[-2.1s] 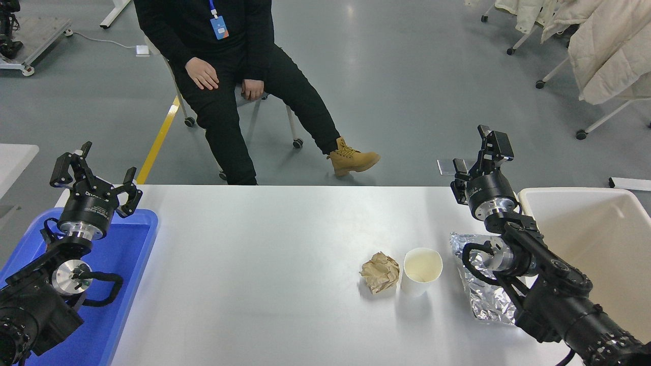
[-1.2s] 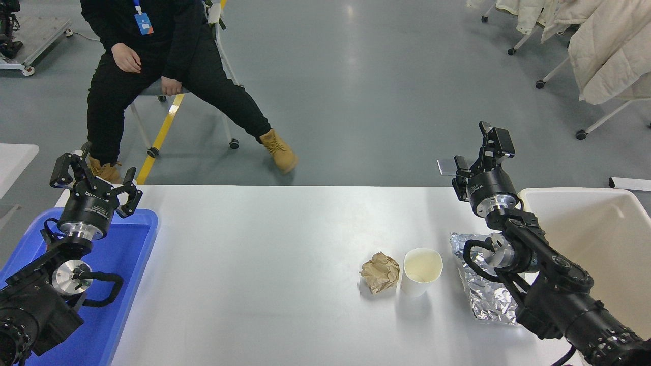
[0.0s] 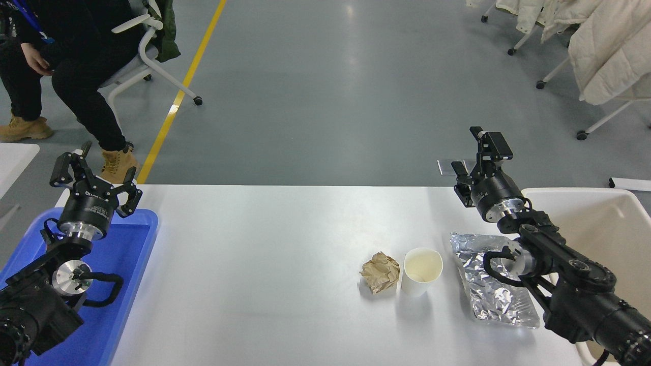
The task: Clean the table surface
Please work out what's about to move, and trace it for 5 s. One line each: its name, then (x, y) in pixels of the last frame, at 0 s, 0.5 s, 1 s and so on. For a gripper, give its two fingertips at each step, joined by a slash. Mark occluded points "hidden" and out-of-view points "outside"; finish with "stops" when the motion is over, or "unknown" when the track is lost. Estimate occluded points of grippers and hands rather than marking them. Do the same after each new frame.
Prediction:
white paper cup: (421, 271) (421, 271) (421, 271) (421, 271) (421, 271) (421, 271) (422, 272) (425, 275) (438, 269) (480, 246) (555, 212)
robot's right gripper: (473, 125)/(456, 157) (437, 161)/(448, 186) (444, 239)/(467, 251) (435, 267)/(462, 276) (422, 267)/(451, 275) (415, 268)/(443, 274) (419, 274)/(428, 276) (425, 276)/(425, 276) (437, 272)/(437, 272) (477, 249)/(477, 249) (554, 211)/(554, 211)

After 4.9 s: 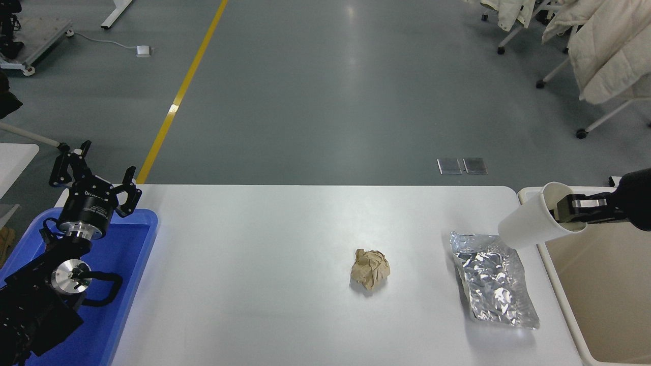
white paper cup: (540, 217) (597, 202) (617, 201) hidden (623, 252) (619, 259) (613, 268) (582, 301) hidden hidden hidden
robot's right gripper: (540, 217)/(540, 217) (591, 204)/(591, 204) (638, 204)/(638, 204) outside (644, 250)/(644, 250) (625, 263)/(625, 263) (616, 250)/(648, 284) (635, 238)/outside outside (619, 158)/(624, 197) (529, 124)/(521, 163)

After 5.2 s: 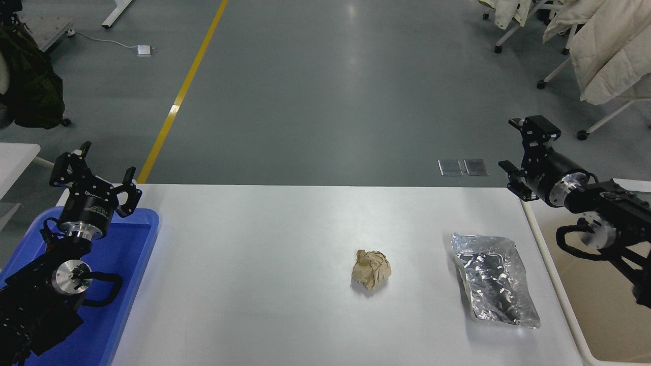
robot's right gripper: (507, 113)/(494, 152) (469, 120)/(447, 153) (463, 138)/(438, 168) (472, 142)/(446, 171) (457, 141)/(444, 174) (450, 160)/(466, 184) (491, 210)/(518, 223) (507, 266)/(538, 272) (504, 282)/(535, 286) (496, 285)/(519, 287) (511, 290)/(511, 290)

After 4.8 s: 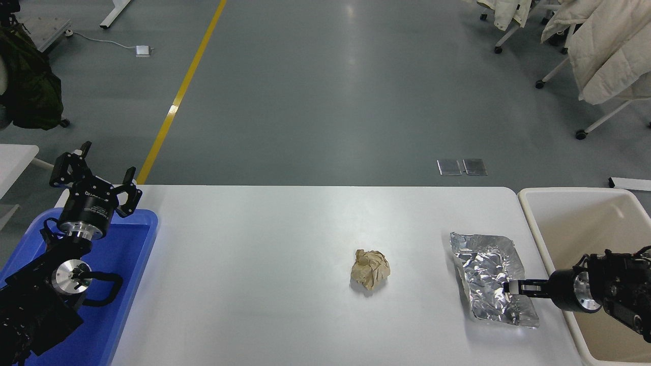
silver foil bag: (493, 280) (495, 278) (501, 261) (518, 226) (529, 206) (543, 210) (565, 198) (606, 197) (606, 236) (568, 293) hidden
robot's right gripper: (506, 290)/(506, 290) (510, 289)/(510, 289) (513, 275)/(513, 275) (528, 235)/(528, 235) (539, 222)/(539, 222) (555, 226)/(555, 226) (575, 214)/(575, 214) (619, 214)/(619, 214) (637, 252)/(640, 254) (626, 263)/outside (628, 234)/outside

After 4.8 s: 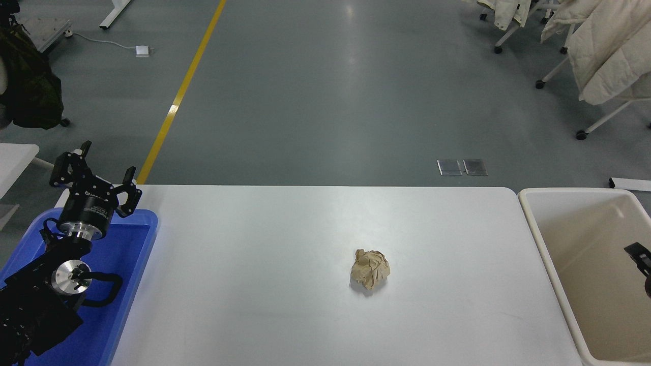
crumpled brown paper ball: (370, 269) (370, 269) (370, 269) (370, 269) (370, 269) (370, 269) (370, 269) (370, 269) (370, 269) (375, 274) (384, 281)
robot's right gripper: (634, 252)/outside (586, 184)/(587, 222) (517, 135)/(494, 169) (491, 137)/(461, 165) (490, 131)/(460, 161) (419, 153)/(430, 179) (379, 246)/(409, 245) (350, 262)/(382, 254) (343, 266)/(375, 257) (343, 271)/(375, 261) (343, 277)/(373, 265)

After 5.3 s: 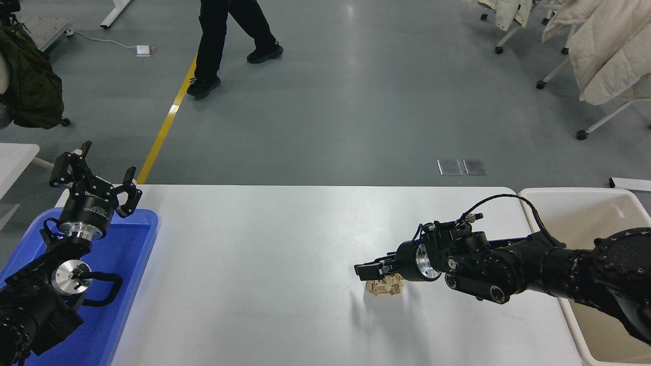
crumpled brown paper ball: (384, 281) (383, 281) (379, 289) (378, 290) (390, 264) (435, 225) (506, 193) (544, 180) (592, 179) (628, 203) (645, 238)
robot's right gripper: (354, 273)/(384, 260) (363, 290)/(391, 275) (355, 299)/(382, 283) (364, 296)/(364, 296) (377, 274)/(377, 274) (418, 229)/(418, 229) (498, 190)/(498, 190) (530, 179)/(530, 179) (579, 176)/(579, 176) (630, 197)/(630, 197) (650, 228)/(650, 228)

